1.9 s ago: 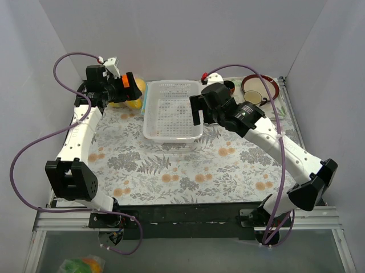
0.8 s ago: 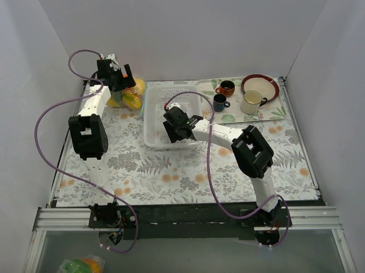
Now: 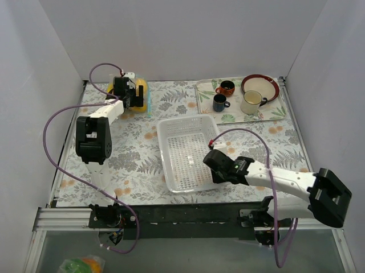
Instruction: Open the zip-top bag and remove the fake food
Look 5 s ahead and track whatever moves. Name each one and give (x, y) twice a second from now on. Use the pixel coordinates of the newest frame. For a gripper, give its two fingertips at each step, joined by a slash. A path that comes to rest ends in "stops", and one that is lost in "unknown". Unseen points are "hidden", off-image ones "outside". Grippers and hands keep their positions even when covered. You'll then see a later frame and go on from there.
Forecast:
white plastic basket: (190, 153) (199, 161) (201, 162) stops
clear zip-top bag of fake food: (129, 96) (131, 99) (135, 127) (139, 137) (140, 138) (139, 144) (138, 147) (134, 175) (135, 178) (137, 173) (137, 165)
yellow fake pear: (141, 87) (140, 90) (147, 122) (152, 134) (155, 133) (155, 136) (154, 141) (149, 173) (150, 174) (152, 169) (152, 161)
green-orange fake mango: (137, 106) (142, 108) (137, 132) (136, 140) (139, 140) (141, 144) (138, 144) (134, 187) (134, 190) (135, 182) (133, 171)
robot's left gripper: (124, 101)/(140, 102) (133, 110)/(134, 110) (132, 132)/(133, 132) (128, 129)/(129, 129) (131, 131)/(132, 131) (131, 138)/(132, 138) (130, 140)/(132, 142) (129, 135)/(140, 144) (130, 158)/(136, 165) (133, 154)/(139, 160) (133, 151)/(140, 159)
robot's right gripper: (215, 177)/(216, 176) (225, 177)/(226, 177) (200, 157)/(210, 154) (154, 162)/(163, 145) (148, 161)/(152, 148) (149, 159)/(151, 149) (147, 152)/(147, 152) (137, 157)/(137, 157) (158, 183)/(158, 169) (157, 190)/(155, 176) (143, 179)/(142, 175)

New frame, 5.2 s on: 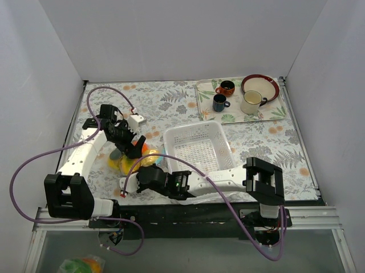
clear zip-top bag of fake food: (135, 162) (136, 145) (139, 131) (141, 134) (143, 137) (142, 139) (143, 137) (146, 143) stops
yellow fake pear: (151, 158) (151, 143) (153, 131) (155, 128) (158, 127) (156, 133) (159, 137) (164, 142) stops
green-orange fake mango: (130, 167) (128, 143) (130, 122) (132, 125) (136, 126) (134, 128) (136, 126) (140, 132) stops
pink fake peach: hidden hidden (139, 132) (140, 136) (144, 138) (136, 143) (137, 141) (142, 146) (142, 146) (143, 147) (144, 148)
robot's left gripper: (130, 145)/(142, 156) (93, 91)/(111, 95) (110, 107)/(114, 112) (129, 117)/(131, 122) (133, 120)/(135, 125) (132, 117)/(132, 117) (132, 117)/(132, 117) (138, 121)/(138, 122) stops
robot's right gripper: (140, 167)/(140, 167) (138, 117)/(138, 117) (141, 120)/(141, 120) (142, 122)/(142, 122) (145, 120)/(145, 120) (144, 124)/(144, 124) (144, 132)/(147, 116) (137, 125)/(139, 114) (138, 121)/(138, 118) stops

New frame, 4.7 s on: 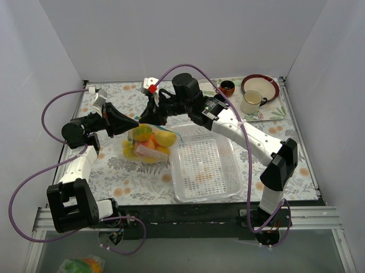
clear zip-top bag of fake food: (148, 142) (149, 145) (150, 148) (149, 150) (150, 153) (152, 151) (154, 149) (154, 148) stops
yellow fake pear: (165, 138) (165, 141) (166, 145) (165, 147) (165, 149) (166, 148) (168, 146) (166, 143) stops
green-orange fake mango: (142, 133) (142, 135) (142, 137) (142, 139) (146, 142) (146, 142) (148, 139) (145, 137) stops
pink fake peach: (144, 147) (144, 149) (145, 152) (145, 154) (146, 157) (147, 157) (149, 154) (149, 152) stops
robot's left gripper: (139, 123)/(139, 124) (139, 120)/(139, 126) (140, 122)/(140, 123) (140, 123)/(140, 124) (129, 112)/(129, 113) (130, 111)/(132, 119) (141, 116)/(142, 128) (143, 117)/(144, 128) (146, 123)/(146, 123) (146, 119)/(146, 127) (146, 123)/(146, 123)
robot's right gripper: (139, 121)/(139, 119) (140, 124)/(140, 124) (141, 126)/(141, 126) (142, 127)/(142, 127) (155, 137)/(155, 137) (162, 140)/(162, 140) (156, 132)/(156, 132) (151, 127)/(151, 127) stops

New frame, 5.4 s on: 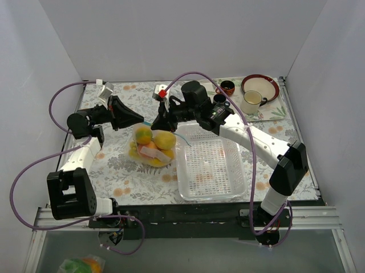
clear zip-top bag of fake food: (152, 145) (145, 139) (136, 131) (135, 137) (136, 144) (136, 144) (136, 145) (134, 147) (133, 150) (132, 152) (128, 156)
yellow fake pear: (165, 140) (156, 135) (146, 129) (148, 131) (152, 134) (152, 135) (152, 135) hidden hidden hidden (148, 163)
green-orange fake mango: (143, 135) (134, 129) (123, 121) (127, 130) (133, 139) (133, 140) (133, 141) (132, 140) (133, 142) (137, 145) (135, 150)
pink fake peach: (147, 150) (138, 144) (129, 135) (131, 142) (135, 149) (135, 150) (135, 150) (131, 152) (131, 155) (130, 157) (124, 162)
robot's left gripper: (143, 118)/(143, 119) (128, 109)/(129, 109) (113, 100)/(113, 100) (129, 120)/(129, 121) (134, 131)/(134, 132) (135, 132)/(135, 132) (137, 133)/(137, 133) (141, 134)/(141, 135) (119, 105)/(121, 110) (118, 126)/(118, 124) (124, 139)/(123, 135)
robot's right gripper: (151, 126)/(151, 126) (162, 129)/(162, 129) (168, 132)/(168, 132) (172, 144)/(179, 131) (160, 122)/(160, 122) (160, 128)/(160, 128) (154, 136)/(154, 136) (138, 156)/(147, 139) (150, 157)/(159, 140) (152, 160)/(161, 144) (149, 164)/(156, 152)

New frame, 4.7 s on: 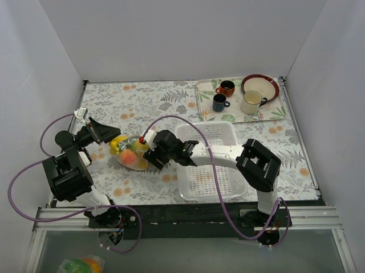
clear zip-top bag of fake food: (131, 152) (126, 158) (124, 159) (123, 160) (125, 161) (128, 161) (129, 158) (130, 155) stops
yellow fake pear: hidden (147, 163) (145, 164) (144, 165) (145, 166) (146, 165) (154, 160) (163, 155) hidden (208, 152) (213, 151)
green-orange fake mango: (139, 146) (133, 153) (130, 155) (129, 157) (131, 158) (132, 158) (135, 160) (139, 163) stops
pink fake peach: (128, 157) (120, 165) (117, 166) (117, 168) (120, 170) (124, 171) (123, 169) (121, 167) stops
robot's left gripper: (121, 132)/(120, 129) (122, 134)/(121, 129) (88, 48)/(94, 58) (97, 78)/(117, 78) (94, 148)/(112, 145) (111, 155)/(122, 153) (115, 152)/(119, 151) (108, 150)/(113, 150) stops
robot's right gripper: (152, 163)/(160, 149) (147, 166)/(153, 154) (145, 168)/(151, 157) (144, 169)/(151, 158) (148, 168)/(155, 157) (148, 168)/(155, 157) (152, 169)/(159, 157) (160, 163)/(169, 151) (192, 155)/(207, 146) (161, 151)/(175, 136) (141, 176)/(149, 157)

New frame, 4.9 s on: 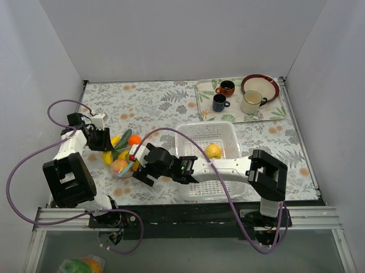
white plastic basket: (210, 161) (210, 161) (210, 161) (210, 161) (210, 161) (210, 161) (210, 161) (210, 161) (213, 161) (219, 160) (222, 160)
clear zip-top bag of fake food: (129, 154) (129, 155) (130, 157) (130, 157) (128, 158) (138, 154) (142, 159) (141, 160) (140, 161) (138, 162) (137, 163)
yellow fake pear: (213, 151) (210, 151) (211, 152) (211, 152) (212, 152) hidden hidden (216, 150) (222, 151) (229, 151) (234, 152)
green-orange fake mango: (139, 164) (143, 167) (150, 172) (153, 174) (159, 174) hidden (204, 165) (192, 161) (194, 161) (201, 160) (205, 160)
pink fake peach: (120, 167) (124, 169) (127, 171) (129, 172) (125, 170) (133, 168) (160, 179) (167, 179) hidden hidden hidden
robot's left gripper: (107, 148)/(113, 149) (111, 150)/(116, 150) (112, 149)/(117, 149) (113, 151)/(117, 151) (107, 150)/(108, 151) (121, 129)/(122, 129) (117, 143)/(118, 144) (114, 149)/(115, 149) (111, 153)/(111, 153) stops
robot's right gripper: (141, 175)/(150, 157) (136, 168)/(145, 152) (140, 171)/(146, 160) (143, 173)/(149, 162) (147, 174)/(154, 163) (161, 147)/(171, 136) (195, 155)/(212, 145) (160, 172)/(172, 154) (163, 185)/(172, 167) (169, 184)/(177, 166) (173, 186)/(181, 170)

